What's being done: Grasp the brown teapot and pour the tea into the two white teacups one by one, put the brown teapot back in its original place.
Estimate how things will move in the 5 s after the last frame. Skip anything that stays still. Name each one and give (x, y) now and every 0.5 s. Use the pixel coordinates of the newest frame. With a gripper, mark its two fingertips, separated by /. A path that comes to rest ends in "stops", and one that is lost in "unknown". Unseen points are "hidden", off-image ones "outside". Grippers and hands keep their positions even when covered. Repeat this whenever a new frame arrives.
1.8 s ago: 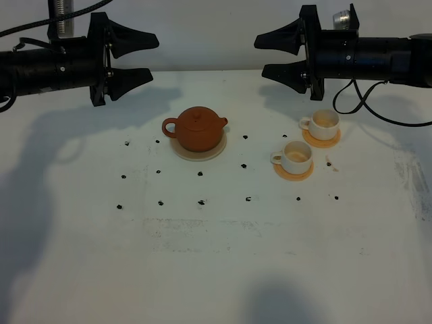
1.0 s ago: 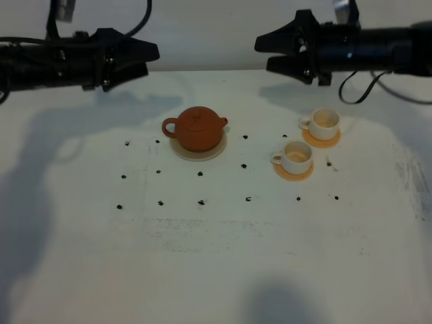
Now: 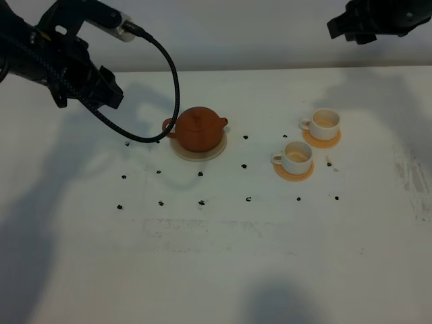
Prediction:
left gripper: (119, 103)/(120, 94) (118, 112)/(119, 102) (117, 122)/(118, 110) (120, 138)/(128, 120) (136, 136)/(150, 115) (140, 134)/(156, 127) (136, 139)/(150, 132) (133, 143)/(145, 136) (132, 141)/(144, 134) (131, 139)/(144, 131) (130, 137)/(144, 128)

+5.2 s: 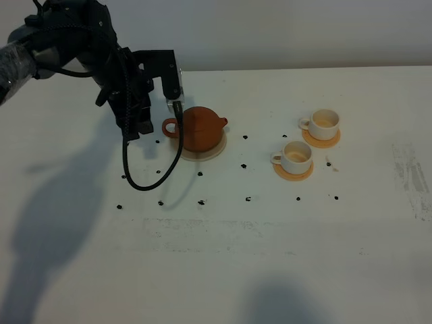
brown teapot: (196, 129) (196, 129) (196, 129) (196, 129) (196, 129) (196, 129) (196, 129) (197, 129) (200, 127) (203, 117) (221, 115)
left gripper: (135, 138)/(151, 129) (135, 120)/(155, 109) (142, 128)/(162, 119) (146, 135)/(162, 127) (151, 138)/(164, 130) (158, 138)/(170, 129) (164, 135)/(172, 126) (169, 130)/(173, 125) (172, 125)/(175, 121) (175, 117)/(178, 112) (192, 112)/(196, 108)

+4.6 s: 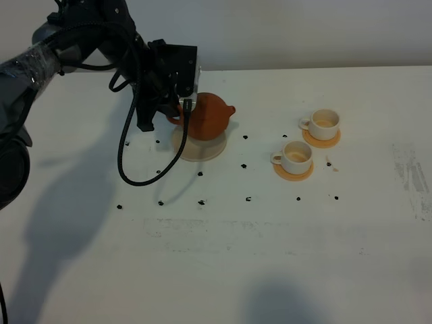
brown teapot: (204, 116) (224, 115) (243, 114) (254, 119) (258, 118) (261, 118) (263, 118) (265, 118) stops
left gripper: (175, 115)/(179, 111) (194, 112)/(198, 108) (213, 108)/(217, 104) (225, 110)/(228, 106) (230, 109)/(233, 104) (234, 107)/(237, 103) (237, 106)/(240, 102) (240, 105)/(244, 101) (242, 103)/(245, 99) (244, 102)/(247, 98) (246, 100)/(249, 96)

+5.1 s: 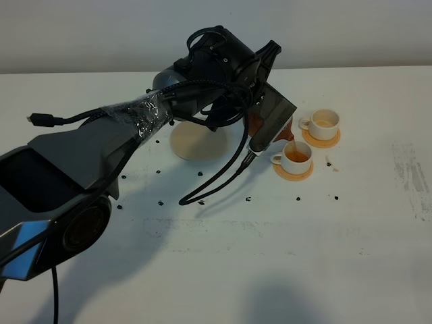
brown teapot: (268, 116) (268, 115) (269, 113) (269, 114) (270, 114) (272, 117) (271, 122) (263, 131) (254, 144) (252, 182) (253, 192)
left gripper: (246, 99)/(250, 95) (249, 96)/(252, 93) (251, 94)/(254, 90) (253, 93)/(256, 90) (254, 93)/(257, 90) (253, 98)/(257, 94) (247, 106)/(251, 102) (236, 119)/(240, 114) (225, 135)/(229, 131) (223, 180)/(225, 174) (224, 191)/(227, 185)

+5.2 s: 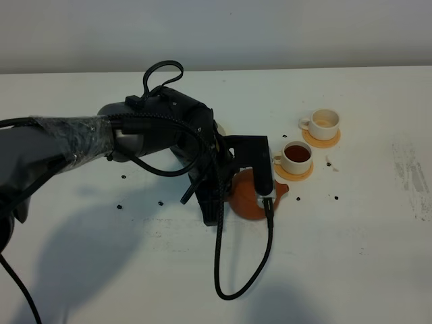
brown teapot: (254, 193) (277, 119) (286, 90) (283, 88) (281, 90) (285, 88) (288, 86) (294, 81) stops
left gripper: (225, 192)/(227, 186) (245, 118)/(247, 113) (257, 90)/(259, 84) (256, 87)/(258, 82) (255, 85)/(257, 80) (260, 82)/(262, 77) (265, 78)/(267, 74) (271, 71)/(274, 66) (273, 67)/(276, 62) (277, 65)/(280, 61) (280, 64)/(283, 60)

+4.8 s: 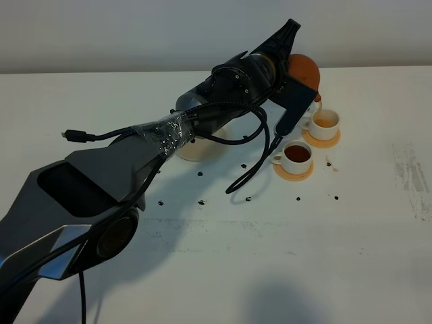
brown teapot: (296, 80) (297, 82) (298, 82) (298, 81) (300, 80) (303, 79) (305, 79) (299, 81) (287, 84) (276, 88) (270, 98)
left gripper: (279, 64)/(281, 60) (281, 65)/(284, 61) (283, 64)/(287, 60) (285, 63)/(288, 59) (287, 61)/(291, 57) (290, 60)/(293, 56) (291, 61)/(295, 57) (281, 68)/(284, 64) (265, 79)/(267, 74) (249, 93)/(250, 88) (245, 111)/(244, 106)

